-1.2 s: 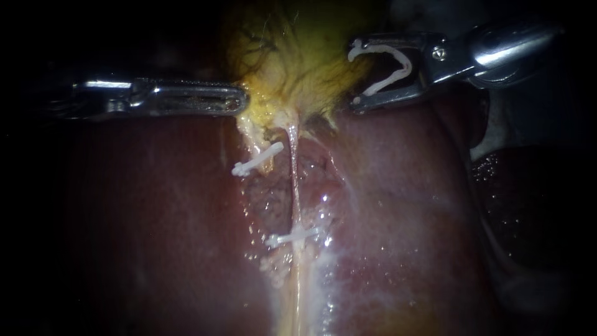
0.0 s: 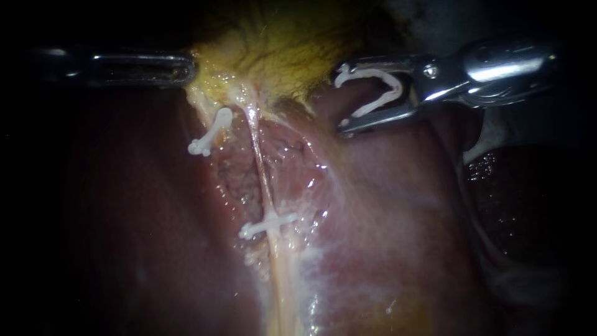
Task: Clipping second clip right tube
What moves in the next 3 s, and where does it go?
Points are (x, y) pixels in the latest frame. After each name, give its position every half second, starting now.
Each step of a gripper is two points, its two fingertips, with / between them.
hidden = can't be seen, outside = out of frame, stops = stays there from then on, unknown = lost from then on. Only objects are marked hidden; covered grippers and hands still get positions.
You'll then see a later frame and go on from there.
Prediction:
white surgical clip: (370, 93) (323, 144) (296, 188) (276, 203) (271, 212) (266, 217) (262, 221)
right gripper: (338, 69)/(340, 132) (296, 126)/(292, 179) (271, 171)/(267, 223) (249, 193)/(243, 237) (244, 207)/(240, 243) (236, 218)/(235, 241) (229, 226)/(230, 238)

